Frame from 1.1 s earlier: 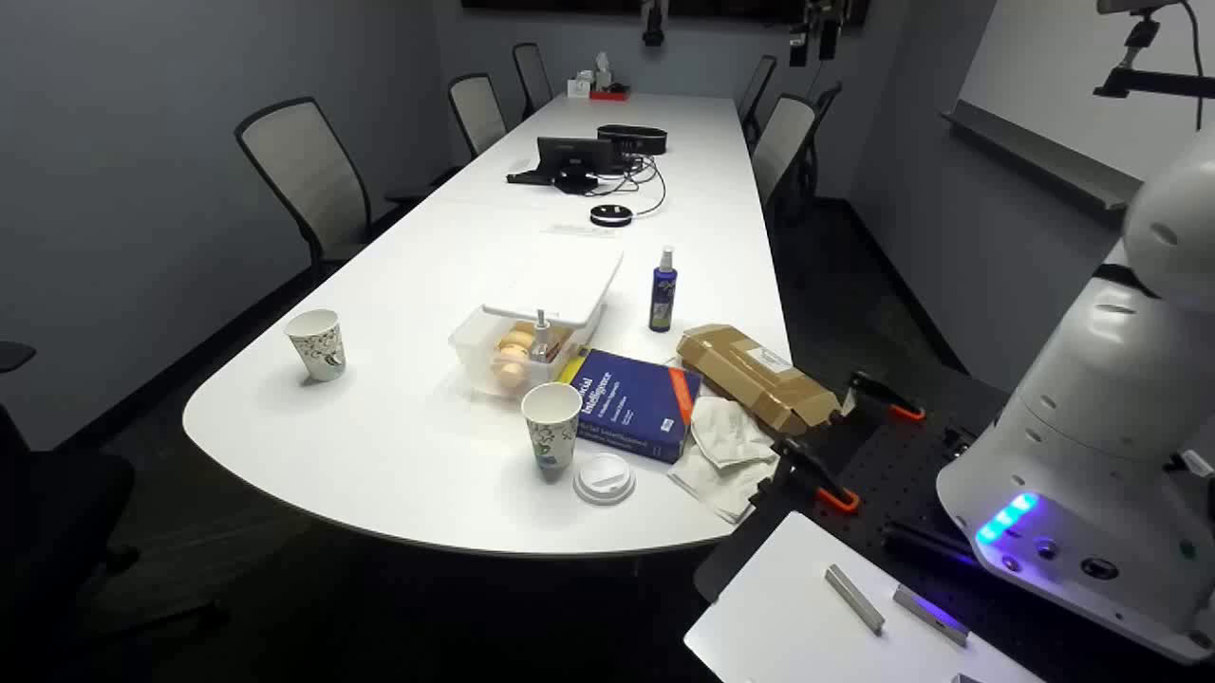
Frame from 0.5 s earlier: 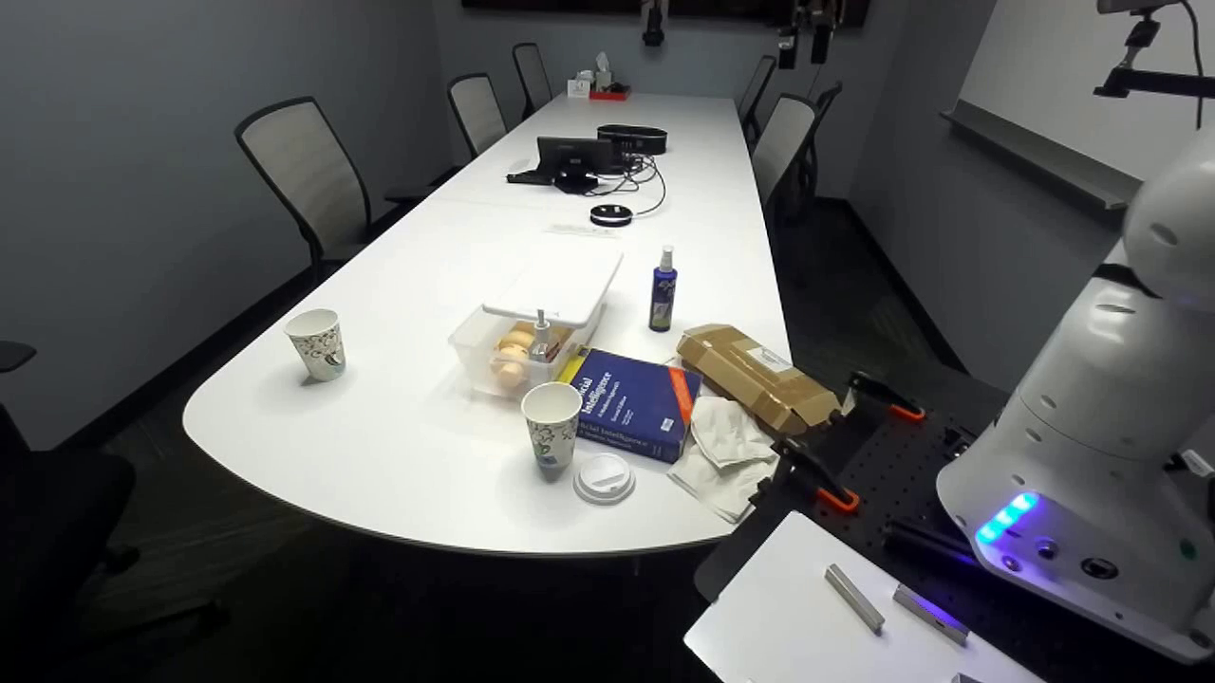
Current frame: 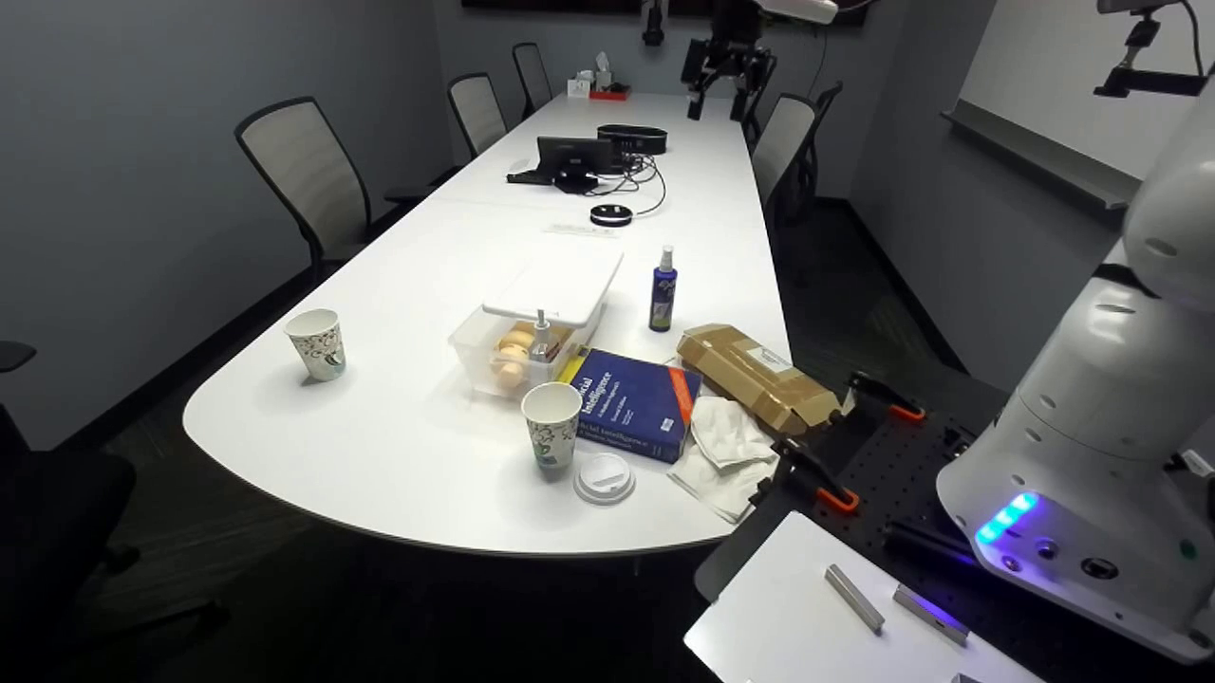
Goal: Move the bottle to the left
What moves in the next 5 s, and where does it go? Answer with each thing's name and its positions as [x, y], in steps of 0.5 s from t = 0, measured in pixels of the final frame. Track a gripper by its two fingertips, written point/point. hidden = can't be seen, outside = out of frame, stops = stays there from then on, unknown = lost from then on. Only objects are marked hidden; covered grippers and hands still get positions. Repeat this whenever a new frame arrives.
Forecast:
blue spray bottle: [663, 294] [663, 294] [663, 294] [663, 294] [663, 294] [662, 291] [660, 274] [658, 258] [654, 244] [631, 246] [595, 272]
gripper: [734, 118]/[696, 117] [700, 187]/[660, 191] [691, 229]/[652, 230] [684, 246]/[646, 248] [685, 258]/[650, 260] [671, 262]/[657, 263] [666, 261]/[655, 261] [667, 229]/[654, 230] [659, 202]/[645, 205] [633, 198]/[619, 201] [592, 219]/[579, 223]

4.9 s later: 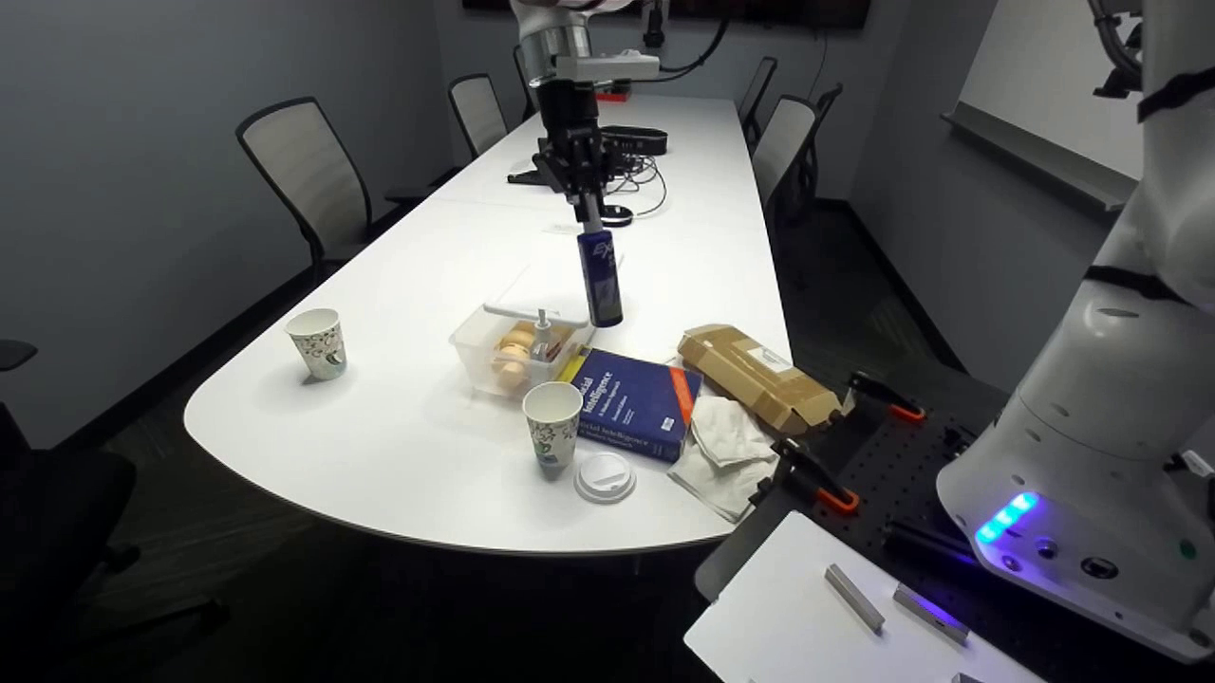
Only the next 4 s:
blue spray bottle: [600, 269] [554, 292] [512, 322] [490, 359] [486, 385] [480, 383] stops
gripper: [598, 217]/[584, 221] [552, 235]/[540, 240] [503, 267]/[493, 273] [489, 308]/[481, 315] [488, 339]/[480, 346] [483, 338]/[475, 346] [480, 317]/[460, 340] [510, 253]/[476, 273] [564, 219]/[522, 229]

